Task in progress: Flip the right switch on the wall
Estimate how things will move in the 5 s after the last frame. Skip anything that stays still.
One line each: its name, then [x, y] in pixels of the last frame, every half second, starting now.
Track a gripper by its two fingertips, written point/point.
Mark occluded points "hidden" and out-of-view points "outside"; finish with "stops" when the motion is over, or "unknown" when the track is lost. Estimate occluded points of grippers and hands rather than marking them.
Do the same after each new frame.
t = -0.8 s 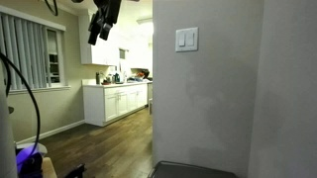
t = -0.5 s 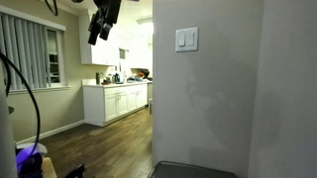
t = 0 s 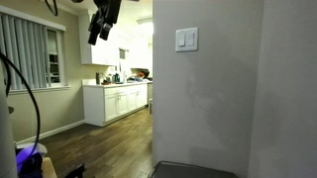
black robot gripper: [92, 44]/[104, 40] [115, 49]/[127, 46] [138, 52]/[150, 51] [155, 49]/[162, 49] [168, 47]/[171, 47] [176, 45]/[178, 44] [184, 41]/[186, 39] [187, 37]/[189, 35] [188, 36]/[190, 35] [186, 39]/[189, 37] [185, 41]/[188, 40]

